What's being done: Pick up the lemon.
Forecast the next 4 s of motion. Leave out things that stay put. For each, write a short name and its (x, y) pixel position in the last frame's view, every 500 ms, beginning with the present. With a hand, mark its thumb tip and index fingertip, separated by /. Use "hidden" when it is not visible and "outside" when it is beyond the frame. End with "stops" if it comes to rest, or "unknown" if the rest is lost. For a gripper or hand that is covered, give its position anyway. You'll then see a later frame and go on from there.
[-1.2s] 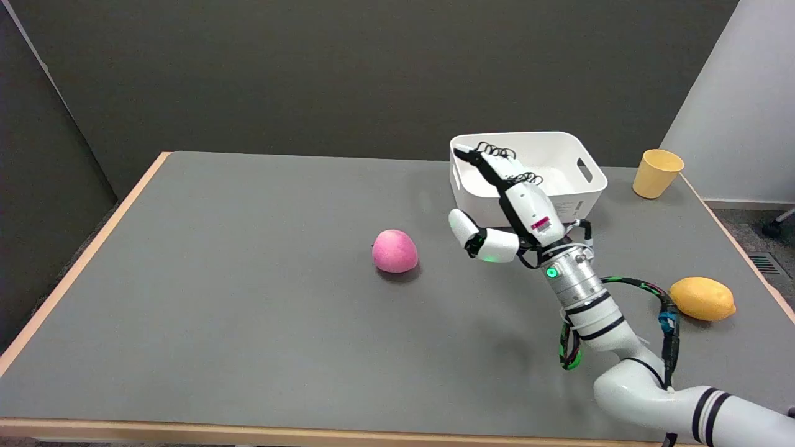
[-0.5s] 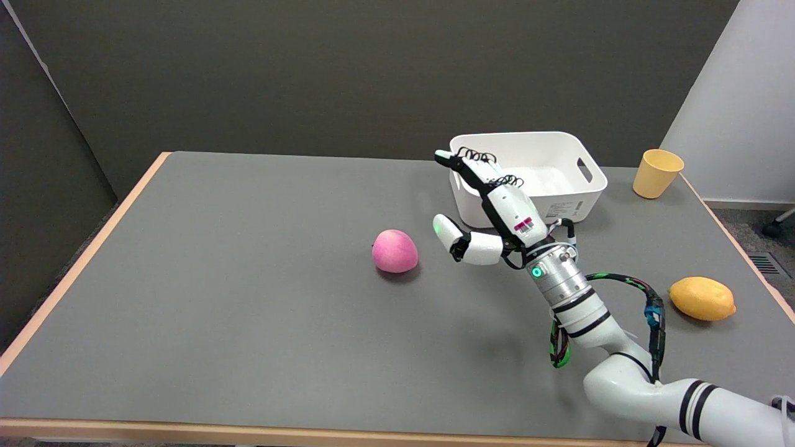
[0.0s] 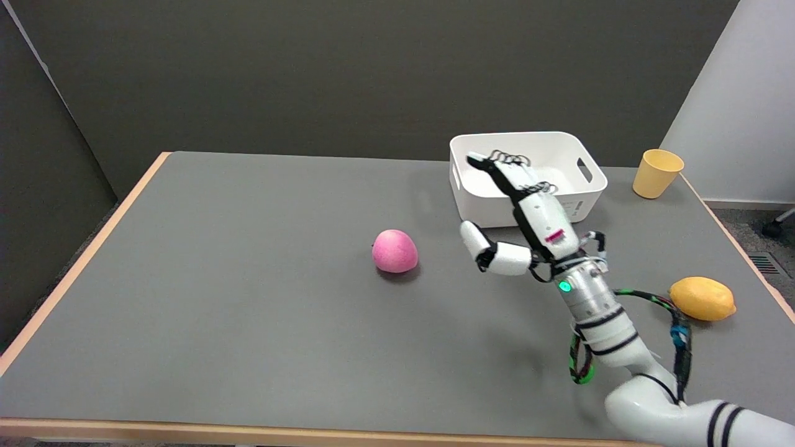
yellow lemon: (702, 298) (702, 298) (702, 298) (702, 298) (702, 298) (701, 297) (699, 295) (695, 284) (689, 269)
robot hand: (465, 225)/(467, 158) (524, 244)/(540, 171) (603, 263)/(636, 199) (663, 281)/(707, 228) (676, 292)/(718, 247) (671, 291)/(707, 256) (662, 287)/(694, 264) (654, 275)/(683, 259) (650, 262)/(678, 245)

